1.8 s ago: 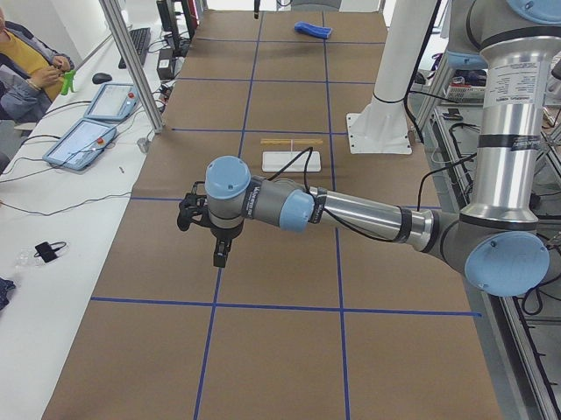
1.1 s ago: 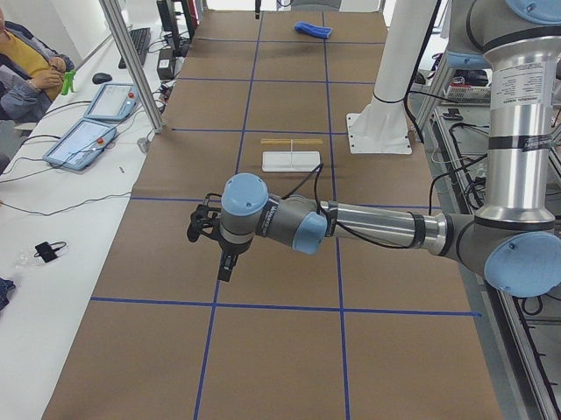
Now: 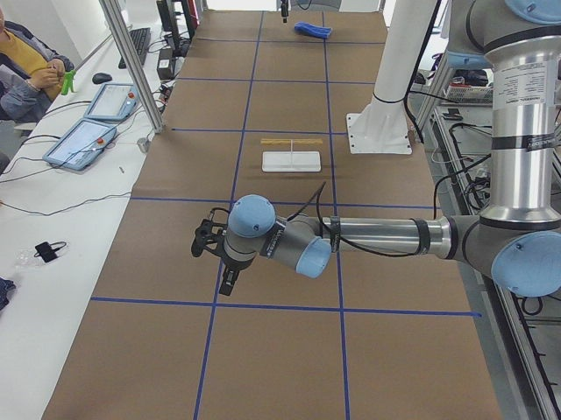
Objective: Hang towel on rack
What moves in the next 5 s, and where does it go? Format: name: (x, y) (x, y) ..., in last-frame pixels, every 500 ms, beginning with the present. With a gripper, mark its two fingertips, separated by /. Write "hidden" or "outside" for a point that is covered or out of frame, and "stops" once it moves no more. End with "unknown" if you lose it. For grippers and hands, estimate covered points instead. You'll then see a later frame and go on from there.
blue towel: (313, 31) (314, 31) (315, 31) (310, 28) (299, 24) (288, 19) (269, 24) (247, 32) (240, 36) (236, 38) (233, 44)
robot's left gripper: (225, 287)/(235, 257) (223, 284)/(234, 254) (222, 280)/(233, 251) (222, 279)/(233, 249) (223, 279)/(234, 249) (220, 271)/(229, 241) (202, 225)/(208, 197) (201, 179)/(202, 152) (209, 138)/(206, 113) (225, 118)/(216, 94) (236, 104)/(217, 87)
robot's right gripper: (285, 26)/(287, 20) (294, 27)/(296, 21) (301, 31)/(303, 25) (301, 31)/(302, 27) (296, 27)/(296, 27) (284, 15)/(284, 14) (264, 9)/(265, 8) (240, 18)/(241, 18) (230, 27)/(231, 26) (228, 29)/(228, 29) (228, 30)/(228, 30)

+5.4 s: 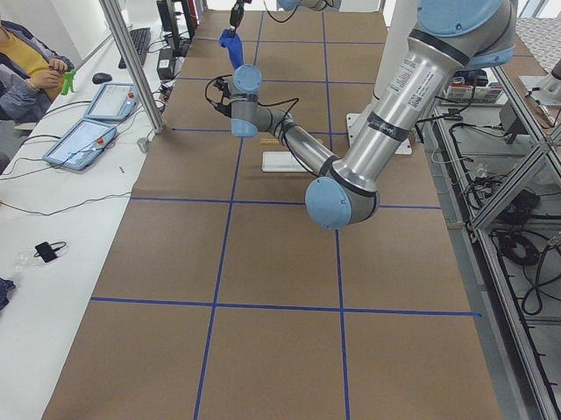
blue towel: (233, 51) (235, 54) (238, 56) (240, 59) (242, 58) (243, 64) (239, 84) (236, 104) (240, 111) (246, 116) (254, 119)
robot's left gripper: (240, 102)/(220, 89) (251, 100)/(230, 90) (257, 96)/(236, 87) (257, 95)/(237, 85) (257, 94)/(238, 86) (252, 93)/(249, 91) (246, 95)/(245, 95) (241, 93)/(241, 93) (245, 97)/(245, 96) (246, 103)/(247, 102) (242, 108)/(242, 108)
robot's right gripper: (229, 38)/(229, 38) (229, 43)/(229, 43) (230, 45)/(230, 45) (239, 46)/(239, 46) (240, 45)/(240, 45) (239, 46)/(239, 46) (242, 43)/(243, 46) (248, 36)/(249, 42) (248, 37)/(249, 42) (241, 35)/(242, 37) (233, 33)/(236, 34)

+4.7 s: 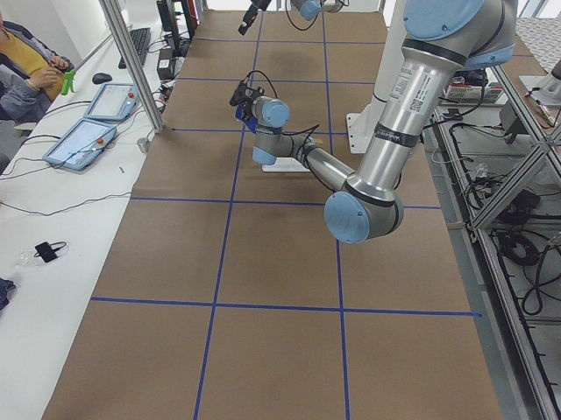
blue towel: (248, 117) (258, 120) (267, 122) (284, 130) (298, 137) (299, 136) (297, 136) (296, 139) (293, 145) stops
robot's left gripper: (244, 104)/(244, 103) (245, 105)/(245, 104) (262, 93)/(263, 92) (286, 98)/(287, 97) (293, 120)/(294, 120) (288, 127)/(289, 126) (287, 131)/(287, 131) (280, 148)/(284, 139) (275, 159)/(283, 136) (250, 171)/(257, 147) (215, 194)/(222, 170)
robot's right gripper: (237, 34)/(239, 36) (232, 32)/(234, 33) (231, 30)/(234, 29) (230, 26)/(235, 24) (234, 27)/(238, 23) (233, 27)/(237, 22) (233, 27)/(236, 22) (233, 27)/(236, 23) (233, 27)/(236, 22) (232, 25)/(236, 21) (233, 20)/(236, 15)

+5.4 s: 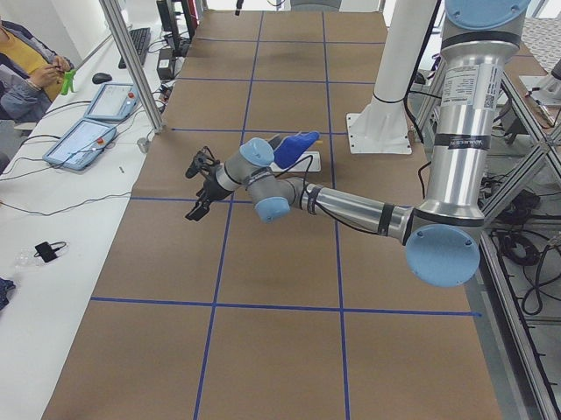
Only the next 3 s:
robot's left gripper: (189, 215)/(199, 194) (185, 235)/(195, 213) (204, 236)/(209, 210) (210, 252)/(218, 225) (216, 263)/(225, 236) (214, 260)/(223, 233) (213, 256)/(222, 229)
robot's right gripper: (236, 18)/(239, 12) (245, 17)/(246, 11) (247, 15)/(249, 8) (246, 14)/(248, 7) (249, 16)/(251, 9) (254, 18)/(254, 11) (256, 20)/(256, 12)

